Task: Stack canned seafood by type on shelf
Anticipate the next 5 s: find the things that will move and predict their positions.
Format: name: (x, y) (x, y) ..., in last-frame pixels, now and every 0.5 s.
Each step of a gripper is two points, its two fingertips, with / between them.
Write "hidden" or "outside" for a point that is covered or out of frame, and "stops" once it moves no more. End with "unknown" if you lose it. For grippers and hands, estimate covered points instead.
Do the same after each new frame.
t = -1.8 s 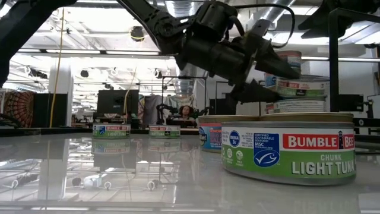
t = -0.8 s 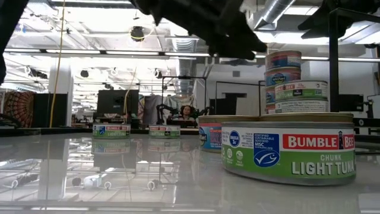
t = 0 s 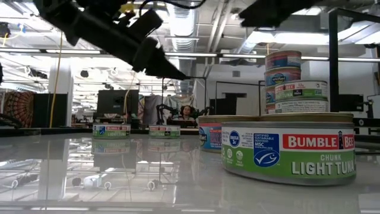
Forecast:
green Bumble Bee tuna can: hidden hidden hidden hidden hidden hidden (217, 122) (206, 121) stops
robot's left gripper: (180, 76)/(185, 78) (172, 74)/(175, 76) (165, 67)/(166, 66) (158, 77)/(162, 78) (157, 78)/(162, 79) (157, 78)/(162, 79) (156, 79)/(161, 81) (159, 80)/(162, 79) (161, 81)/(163, 80) (162, 80)/(163, 78) (157, 75)/(163, 79)
robot's right gripper: (239, 15)/(242, 24) (209, 48)/(212, 48) (209, 101)/(209, 95) (215, 121)/(215, 116) (220, 125)/(219, 120) (222, 126)/(220, 123) (221, 136)/(219, 133) (219, 133)/(218, 131) (228, 111)/(227, 109) (210, 85)/(219, 84) (195, 98)/(214, 98)

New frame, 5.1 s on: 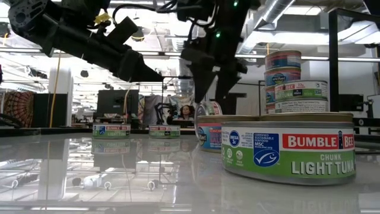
green Bumble Bee tuna can: (209, 122) (209, 122) (203, 125) (200, 131) (200, 132) (201, 133) (202, 133) (207, 133) (210, 133) stops
robot's left gripper: (157, 75)/(163, 79) (156, 77)/(162, 82) (156, 78)/(162, 82) (159, 82)/(162, 84) stops
robot's right gripper: (195, 101)/(215, 101) (195, 111)/(213, 110) (208, 112)/(211, 112) (224, 109)/(229, 106) (196, 94)/(201, 92) (203, 114)/(207, 113) (203, 121)/(206, 120) (204, 131)/(208, 129) (210, 125)/(213, 122) (199, 119)/(200, 117) (202, 127)/(203, 124)

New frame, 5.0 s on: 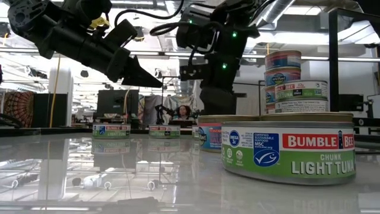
green Bumble Bee tuna can: (210, 133) (208, 132) (207, 125) (208, 120) (211, 121) (209, 121) (210, 121) (210, 120) (211, 120) (215, 111) (220, 88)
robot's left gripper: (159, 84)/(162, 86) (159, 84)/(162, 85) (159, 84)/(162, 85) (159, 84)/(162, 85) (159, 84)/(162, 85) (159, 84)/(162, 86) (159, 83)/(162, 85) (159, 83)/(162, 86) (159, 82)/(162, 86) (153, 71)/(159, 76) (151, 56)/(156, 61)
robot's right gripper: (202, 127)/(203, 124) (203, 129)/(203, 127) (205, 133)/(205, 133) (207, 134)/(207, 134) (210, 110)/(210, 110) (197, 96)/(193, 93) (200, 107)/(196, 104) (203, 106)/(198, 106) (208, 116)/(204, 115) (213, 108)/(210, 109) (219, 94)/(216, 95)

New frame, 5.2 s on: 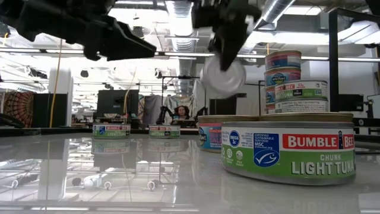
green Bumble Bee tuna can: (223, 76) (268, 20) (285, 26) (298, 31) (299, 40) (304, 58) (306, 63) (305, 66) (302, 71) stops
robot's left gripper: (156, 50)/(155, 54) (170, 48)/(166, 54) (170, 50)/(168, 56) (171, 45)/(169, 53) (175, 45)/(175, 51) (177, 48)/(175, 53) (177, 47)/(174, 51) stops
robot's right gripper: (221, 72)/(218, 76) (266, 12)/(261, 24) (293, 5)/(289, 22) (297, 21)/(296, 39) (298, 30)/(298, 47) (302, 51)/(304, 67) (304, 46)/(305, 63) (302, 54)/(305, 70) (300, 63)/(307, 84) (301, 53)/(310, 79) (305, 51)/(316, 76)

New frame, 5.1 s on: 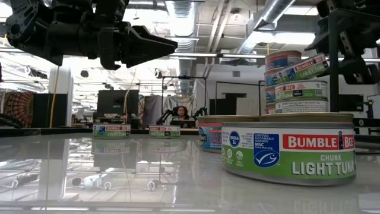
green Bumble Bee tuna can: (112, 131) (112, 131) (112, 131) (112, 131) (112, 131) (112, 131) (111, 126) (111, 119) (115, 119) (111, 119) (106, 119)
robot's left gripper: (177, 46)/(174, 50) (177, 46)/(174, 50) (177, 47)/(174, 51) (172, 84)/(172, 89) (123, 103)/(118, 112) (106, 122)/(101, 130) (103, 128)/(103, 128) (103, 128)/(103, 128) (130, 95)/(128, 95) (131, 102)/(118, 105) (125, 117)/(110, 121)
robot's right gripper: (305, 51)/(316, 76) (312, 60)/(326, 84) (305, 14)/(310, 43) (275, 6)/(267, 28) outside outside outside outside outside outside outside

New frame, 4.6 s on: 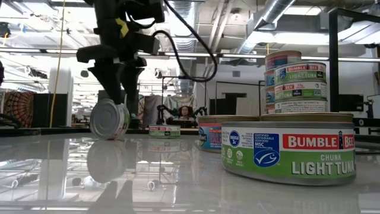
green Bumble Bee tuna can: (110, 119) (105, 119) (107, 115) (146, 91) (220, 59) (293, 27) (298, 50) (299, 51) (301, 50) (302, 52) (300, 55)
robot's left gripper: (132, 101)/(118, 104) (119, 122)/(103, 126) (111, 107)/(104, 107) (149, 84)/(145, 81) (249, 14)/outside (278, 31)/(283, 15) (286, 53)/(291, 38) (285, 58)/(290, 42) (286, 59)/(293, 37) (284, 63)/(293, 35) (274, 66)/(285, 40)

